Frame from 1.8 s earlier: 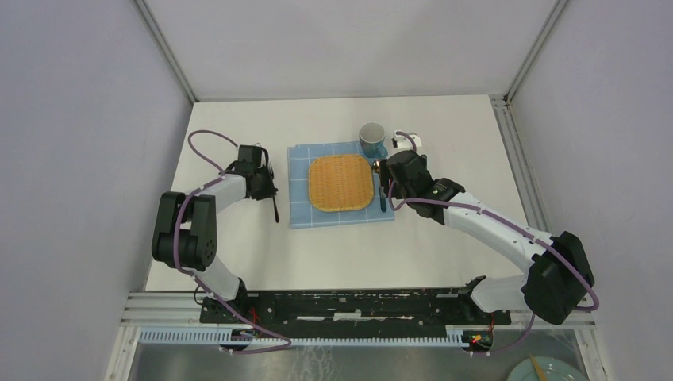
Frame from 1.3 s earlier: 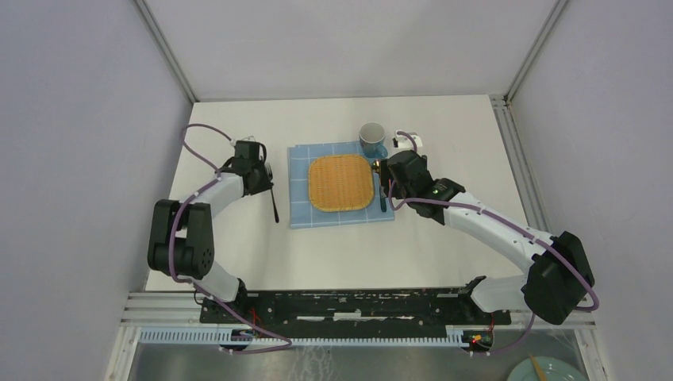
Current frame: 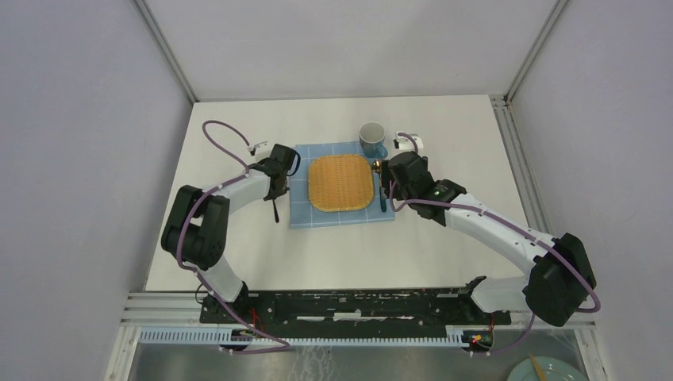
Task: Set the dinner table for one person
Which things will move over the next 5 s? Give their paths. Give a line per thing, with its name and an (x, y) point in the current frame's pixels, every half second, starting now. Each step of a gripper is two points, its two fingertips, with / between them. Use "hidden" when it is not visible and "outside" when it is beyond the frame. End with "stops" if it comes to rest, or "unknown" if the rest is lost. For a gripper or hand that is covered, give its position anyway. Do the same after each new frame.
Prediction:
black fork: (273, 193) (273, 193) (273, 193) (273, 193) (273, 193) (273, 193) (273, 192) (273, 190) (277, 186) (289, 183) (297, 183)
robot's left gripper: (269, 193)/(274, 191) (273, 192)/(278, 190) (262, 195)/(267, 192) (265, 190)/(270, 188) (269, 195)/(274, 193) (270, 191)/(274, 190) (272, 190)/(272, 190) (272, 189)/(272, 189) (272, 181)/(272, 181) (286, 175)/(286, 175) (299, 180)/(299, 180)

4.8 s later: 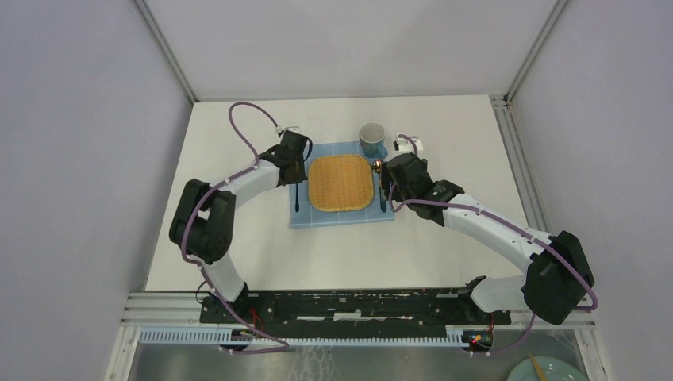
robot's left gripper: (296, 178)/(296, 178) (300, 181)/(300, 181) (301, 189)/(301, 189) (301, 189)/(301, 189) (299, 187)/(302, 186) (296, 183)/(300, 182) (280, 173)/(306, 169) (274, 167)/(302, 163) (253, 169)/(282, 167) (231, 174)/(259, 167) (234, 184)/(260, 178)
robot's right gripper: (386, 187)/(408, 185) (386, 187)/(409, 185) (386, 187)/(409, 185) (386, 187)/(409, 185) (386, 187)/(410, 185) (388, 186)/(411, 184) (390, 186)/(420, 184) (399, 183)/(430, 182) (405, 184)/(436, 181) (412, 178)/(444, 176) (422, 177)/(455, 177)

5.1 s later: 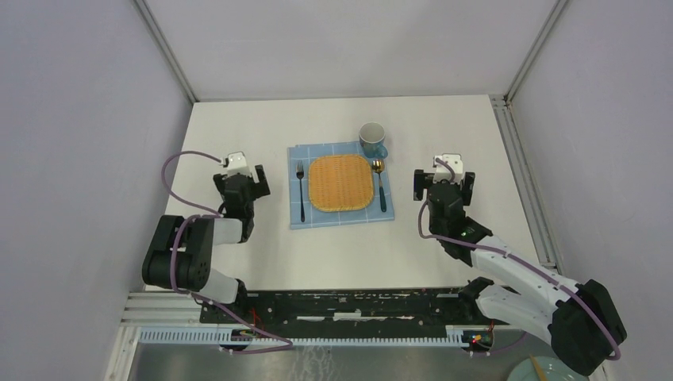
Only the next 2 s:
robot's right gripper: (425, 178)/(457, 179) (434, 183)/(466, 187) (449, 181)/(480, 187) (441, 183)/(470, 182) (449, 178)/(478, 182)

